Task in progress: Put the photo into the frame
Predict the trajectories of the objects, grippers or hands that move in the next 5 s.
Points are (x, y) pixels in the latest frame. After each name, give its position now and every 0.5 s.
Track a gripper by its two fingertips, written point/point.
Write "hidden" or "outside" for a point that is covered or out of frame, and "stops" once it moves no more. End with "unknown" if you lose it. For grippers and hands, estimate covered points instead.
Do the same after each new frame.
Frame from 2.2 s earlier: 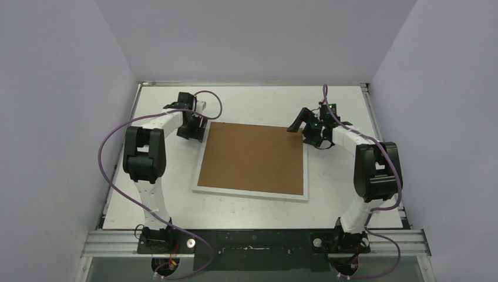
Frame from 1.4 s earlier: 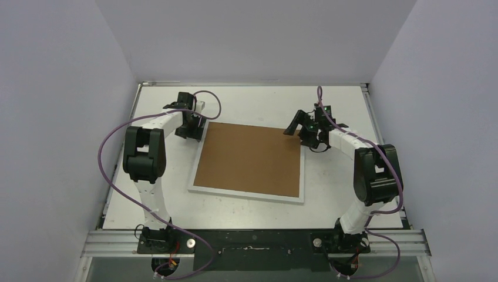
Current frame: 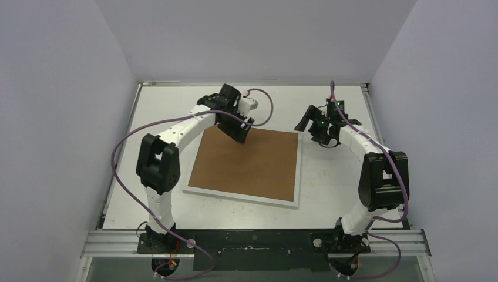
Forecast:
robot's left gripper: (232, 134)/(243, 142) (263, 141)/(272, 151) (278, 144)/(285, 155) stops
robot's right gripper: (295, 129)/(312, 139) (299, 135)/(313, 144) (298, 135)/(310, 145) (297, 134)/(310, 144) (297, 134)/(309, 145) (297, 135)/(309, 145) (309, 147)/(319, 160) (296, 164)/(306, 174) (290, 172)/(299, 182) (291, 167)/(300, 176) (288, 166)/(297, 174)

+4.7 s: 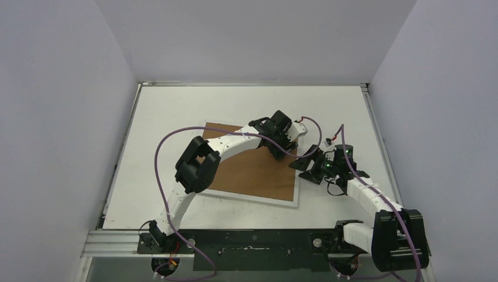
robot's left gripper: (276, 147)/(283, 157) (277, 147)/(283, 158) (277, 147)/(283, 158) (261, 146)/(270, 156) (203, 130)/(216, 134) (188, 147)/(200, 150) (193, 148)/(198, 149) (194, 148)/(198, 148) (191, 145)/(195, 144) (193, 141)/(195, 141) (195, 139)/(197, 139)
robot's right gripper: (290, 165)/(299, 174) (288, 168)/(297, 176) (287, 168)/(296, 176) (287, 168)/(296, 176) (289, 169)/(298, 176) (289, 169)/(299, 176) (289, 169)/(299, 176) (291, 172)/(302, 180) (293, 135)/(306, 143) (287, 136)/(300, 144) (285, 137)/(299, 144)

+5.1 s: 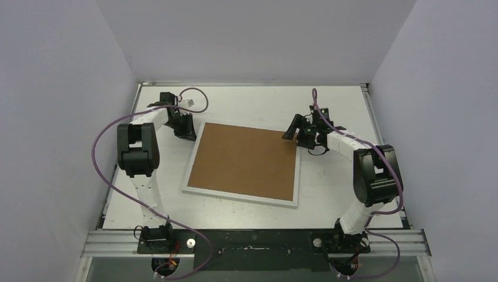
white picture frame: (246, 161) (243, 161) (240, 161) (238, 160) (238, 160) (236, 160) (235, 160) (236, 161) (240, 164) (243, 167) (243, 167)
brown backing board: (246, 160) (243, 159) (240, 159) (238, 159) (238, 159) (236, 159) (234, 157) (232, 153) (230, 149) (231, 144) (243, 133)
robot's left gripper: (196, 139)/(197, 139) (196, 139)/(197, 139) (194, 136)/(195, 136) (193, 135)/(194, 135) (193, 135)/(193, 135) (192, 135)/(193, 135) (189, 135)/(191, 135) (185, 136)/(187, 136) (188, 138)/(190, 138) (196, 142)/(197, 142) (195, 144)/(196, 144)
robot's right gripper: (283, 137)/(297, 144) (280, 136)/(294, 143) (276, 139)/(290, 145) (276, 137)/(289, 144) (275, 138)/(288, 145) (275, 137)/(288, 145) (273, 133)/(286, 141) (270, 118)/(280, 127) (259, 101)/(261, 109) (246, 115)/(250, 123) (262, 117)/(264, 121)

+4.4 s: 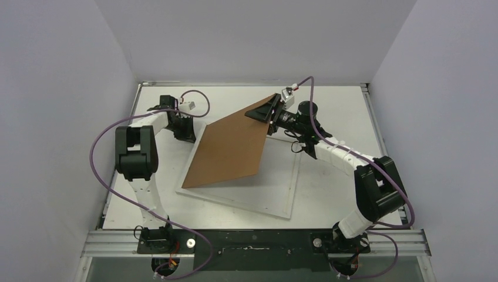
brown backing board: (230, 146) (241, 134) (253, 123) (257, 116) (255, 112) (253, 108) (250, 106) (235, 103) (210, 96) (207, 94) (206, 93)
robot's left gripper: (196, 141)/(197, 141) (195, 144)/(197, 144) (193, 145)/(194, 144) (186, 142)/(188, 142) (184, 134)/(193, 135) (211, 119)/(220, 139) (215, 121)/(218, 131) (209, 112)/(209, 113) (188, 108)/(189, 109) stops
robot's right gripper: (246, 114)/(249, 122) (260, 116)/(262, 120) (277, 106)/(277, 111) (297, 92)/(297, 97) (297, 97)/(297, 102) (283, 90)/(283, 96) (278, 88)/(278, 94) (281, 78)/(285, 94) (305, 104)/(324, 117) (295, 149)/(315, 156) (291, 153)/(306, 158)

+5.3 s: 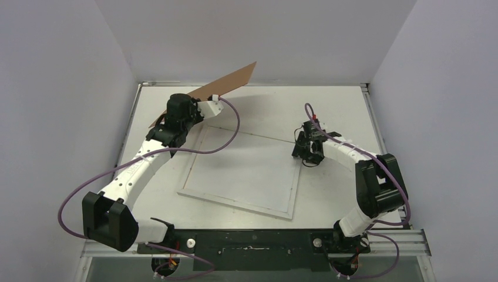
brown backing board: (206, 93) (207, 94) (207, 95) (207, 95) (207, 95) (207, 95) (207, 95) (207, 95) (207, 96) (208, 97) (221, 103)
robot's right gripper: (296, 157)/(307, 161) (296, 156)/(305, 159) (297, 154)/(305, 157) (298, 154)/(303, 156) (299, 154)/(303, 156) (299, 154)/(303, 156) (300, 155)/(303, 157) (296, 153)/(308, 158) (296, 145)/(310, 151) (298, 133)/(311, 138) (296, 112)/(312, 123)

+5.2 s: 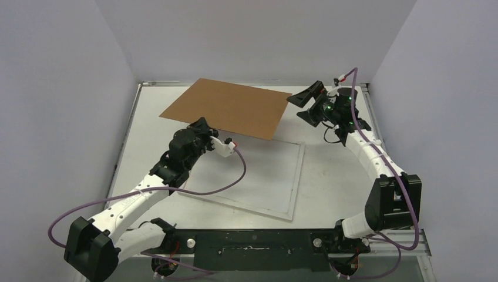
brown backing board: (230, 107) (233, 96) (246, 97) (274, 102) (264, 135) (254, 151) (254, 152) (252, 153) (249, 155) stops
robot's left gripper: (203, 117)/(203, 118) (205, 110)/(205, 111) (200, 99)/(208, 120) (155, 106)/(174, 116) (171, 132)/(179, 133) (179, 145)/(185, 145) (186, 149)/(189, 150) (187, 152)/(190, 153) (189, 154)/(190, 154) stops
robot's right gripper: (288, 99)/(298, 113) (273, 100)/(276, 107) (283, 93)/(283, 94) (307, 94)/(308, 95) (297, 123)/(298, 125) (285, 135)/(285, 136) (284, 138)/(285, 140) (282, 138)/(283, 139) (278, 142)/(279, 143) stops

